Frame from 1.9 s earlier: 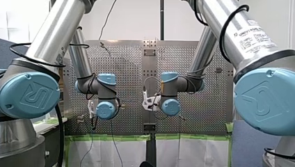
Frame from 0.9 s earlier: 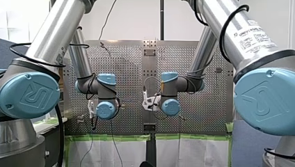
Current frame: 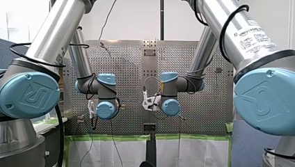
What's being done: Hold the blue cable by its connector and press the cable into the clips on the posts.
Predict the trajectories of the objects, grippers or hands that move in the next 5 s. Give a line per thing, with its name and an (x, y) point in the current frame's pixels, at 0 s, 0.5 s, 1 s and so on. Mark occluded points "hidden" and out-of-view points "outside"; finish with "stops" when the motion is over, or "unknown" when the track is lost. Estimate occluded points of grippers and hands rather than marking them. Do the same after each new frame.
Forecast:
blue cable: (113, 121) (113, 121) (113, 121) (113, 121) (113, 121) (113, 121) (112, 122) (111, 123) (108, 123) (103, 122) (101, 116)
robot's left gripper: (116, 102) (116, 102) (116, 102) (116, 102) (116, 102) (116, 102) (116, 102) (114, 103) (112, 105) (111, 102) (107, 96)
robot's right gripper: (157, 99) (157, 99) (157, 99) (157, 99) (157, 99) (157, 99) (154, 110) (154, 113) (154, 115) (159, 114) (155, 102)

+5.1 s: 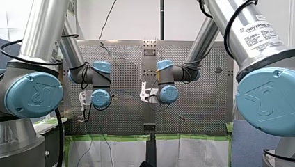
blue cable: (101, 115) (101, 108) (100, 101) (100, 94) (99, 90) (97, 89) (93, 90) (89, 91) (86, 92) stops
robot's left gripper: (107, 94) (109, 81) (105, 68) (104, 55) (102, 48) (98, 45) (93, 44) (90, 45) (89, 47) stops
robot's right gripper: (154, 98) (149, 77) (147, 63) (146, 58) (146, 60) (140, 53) (138, 46) (136, 47) (136, 45) (136, 47) (138, 48)

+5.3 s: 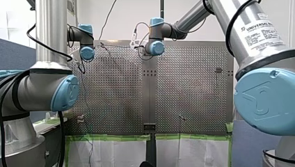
blue cable: (85, 90) (84, 89) (85, 89) (86, 89) (87, 89) (88, 89) (89, 89) (90, 89) stops
robot's right gripper: (139, 48) (141, 50) (144, 50) (144, 53) (142, 49) (140, 52) (141, 49) (141, 51) stops

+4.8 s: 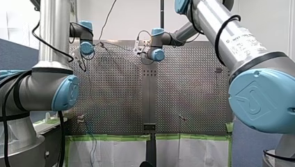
blue cable: (90, 91) (90, 91) (88, 92) (87, 92) (87, 93) (88, 94) (90, 94) (91, 95) (92, 96) (105, 99) (129, 104)
robot's left gripper: (89, 49) (91, 55) (92, 49) (96, 44) (96, 46) (96, 42) (97, 43) (97, 44) (98, 44) (103, 51) (114, 55)

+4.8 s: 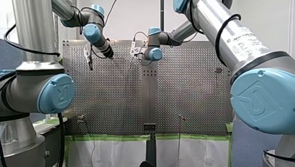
blue cable: (123, 101) (137, 107) (129, 107) (127, 107) (128, 107) (129, 107) (132, 107) (127, 107) stops
robot's left gripper: (110, 54) (113, 55) (111, 55) (111, 56) (115, 59) (118, 65) (122, 64) (123, 65) (125, 64) (128, 67) (132, 64)
robot's right gripper: (137, 55) (137, 52) (137, 48) (137, 55) stops

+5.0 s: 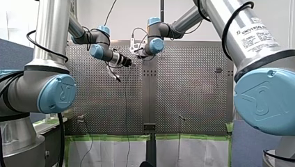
blue cable: (126, 107) (129, 107) (128, 107) (127, 107) (127, 106) (121, 104) (114, 101) (110, 99) (102, 98) (100, 97) (98, 95)
robot's left gripper: (132, 64) (133, 63) (134, 64) (132, 67) (131, 67) (128, 66) (120, 55) (113, 54) (107, 53) (101, 47) (98, 46)
robot's right gripper: (138, 55) (138, 55) (138, 55) (138, 55) (137, 55) (138, 55) (137, 55) (137, 55) (134, 55) (131, 54) (129, 48)

